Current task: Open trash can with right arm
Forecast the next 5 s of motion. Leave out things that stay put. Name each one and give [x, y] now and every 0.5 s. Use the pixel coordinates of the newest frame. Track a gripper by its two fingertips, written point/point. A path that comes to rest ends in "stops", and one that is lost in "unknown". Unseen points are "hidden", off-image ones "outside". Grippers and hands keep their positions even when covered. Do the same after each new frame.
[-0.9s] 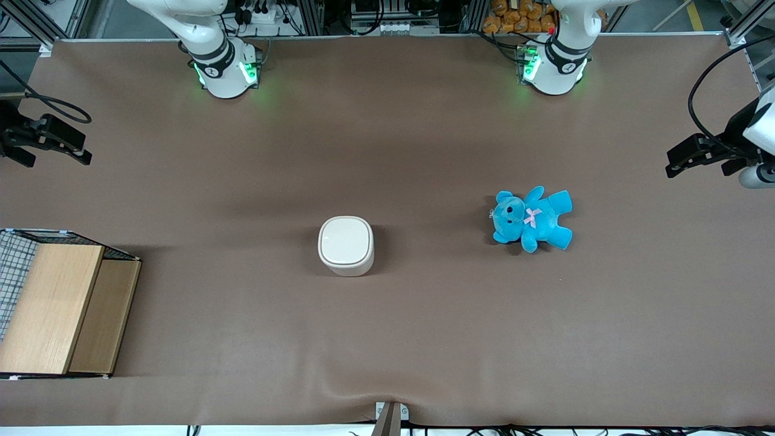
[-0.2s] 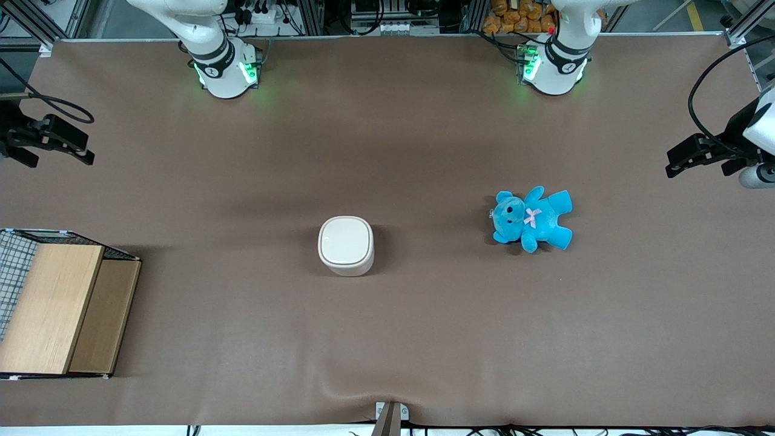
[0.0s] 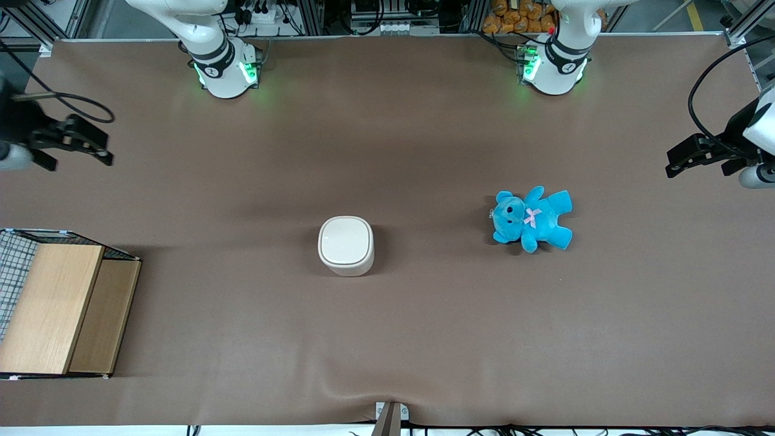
gripper: [60, 167]/[112, 162] [184, 193]/[230, 192] [274, 215]/[309, 212] [316, 230]/[330, 229] [325, 239]/[333, 238] [323, 240]/[327, 240] [323, 241]/[327, 241] [324, 242]/[328, 242] [317, 243]/[328, 243] [269, 231]/[307, 231] [189, 216]/[236, 218]

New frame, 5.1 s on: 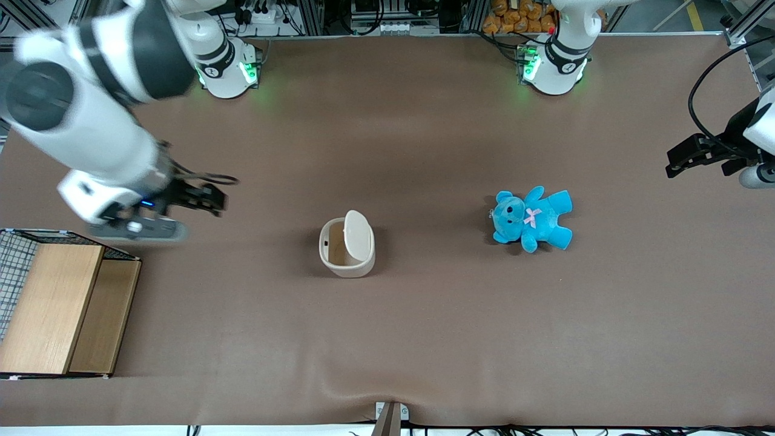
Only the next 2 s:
gripper: [168, 211]/[216, 212] [63, 186]/[114, 182] [20, 167]/[74, 163] stops

